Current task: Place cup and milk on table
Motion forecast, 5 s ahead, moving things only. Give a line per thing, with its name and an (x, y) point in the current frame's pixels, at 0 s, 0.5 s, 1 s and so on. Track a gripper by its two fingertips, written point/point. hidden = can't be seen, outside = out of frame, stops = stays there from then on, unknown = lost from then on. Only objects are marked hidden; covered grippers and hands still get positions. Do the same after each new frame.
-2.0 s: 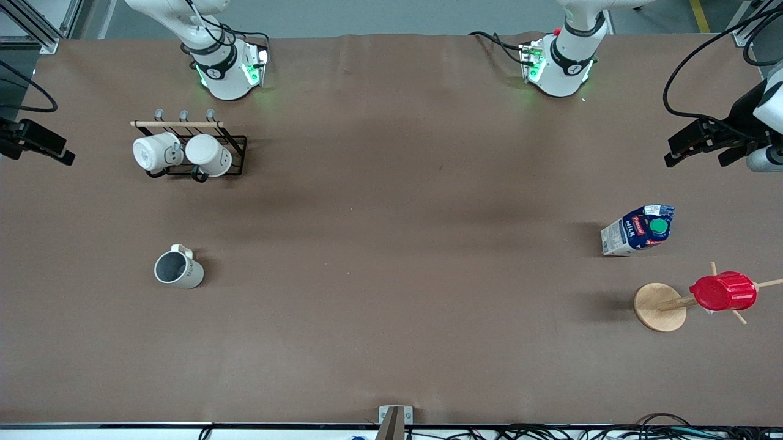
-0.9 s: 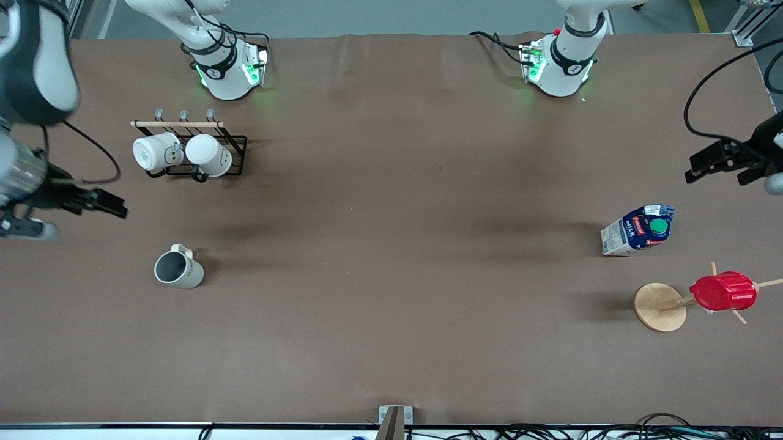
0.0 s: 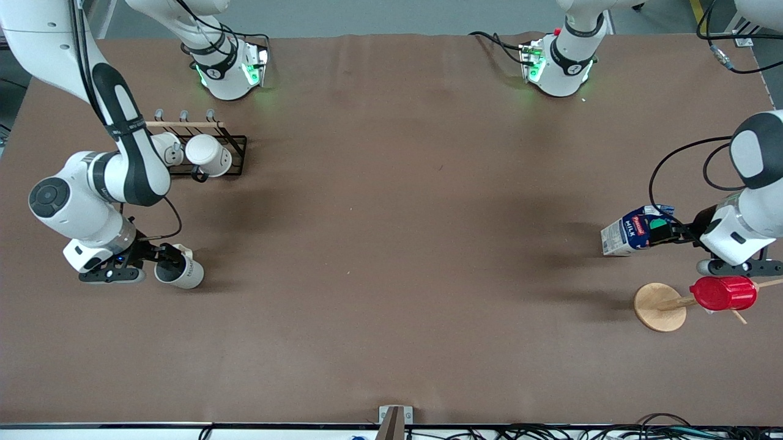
white mug with grey inside: (179, 268) (181, 267) (234, 257) (287, 246) (328, 237) (362, 229) (390, 222) stops
blue and white milk carton: (637, 230) (637, 230) (637, 230) (637, 230) (639, 229) (641, 227) (630, 223) (558, 214) (487, 204) (438, 201) (434, 210)
robot's left gripper: (652, 243)/(693, 243) (651, 236)/(690, 236) (644, 235)/(683, 233) (641, 232)/(679, 230) (640, 230)/(675, 228) (648, 229)/(665, 229) (649, 222)/(667, 222) (568, 214)/(586, 214) (489, 199)/(506, 199) (436, 192)/(451, 192) (434, 206)/(449, 205)
robot's right gripper: (142, 266)/(176, 264) (155, 270)/(177, 268) (169, 266)/(171, 266) (242, 253)/(244, 253) (352, 223)/(354, 224) (377, 219)/(378, 219) (370, 216)/(388, 220) (326, 219)/(360, 232) (129, 199)/(175, 211) (21, 147)/(76, 153) (23, 147)/(76, 153)

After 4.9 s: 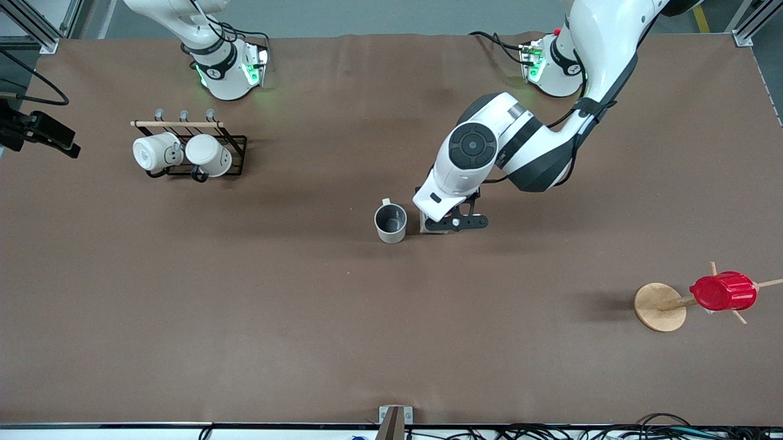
robot's left gripper: (434, 202)/(450, 202) (428, 213)/(444, 212) (427, 213)/(443, 212) (427, 212)/(442, 211) (422, 212)/(446, 211) (420, 215)/(459, 212) (476, 213)/(519, 205) (505, 215)/(548, 207) (542, 213)/(587, 210) (621, 181)/(669, 182) (639, 158)/(688, 162)
robot's right gripper: (23, 147)/(76, 153) (28, 147)/(79, 153) (30, 146)/(81, 152) (31, 146)/(81, 152) (29, 144)/(79, 150) (16, 143)/(66, 150) (5, 143)/(56, 150) stops

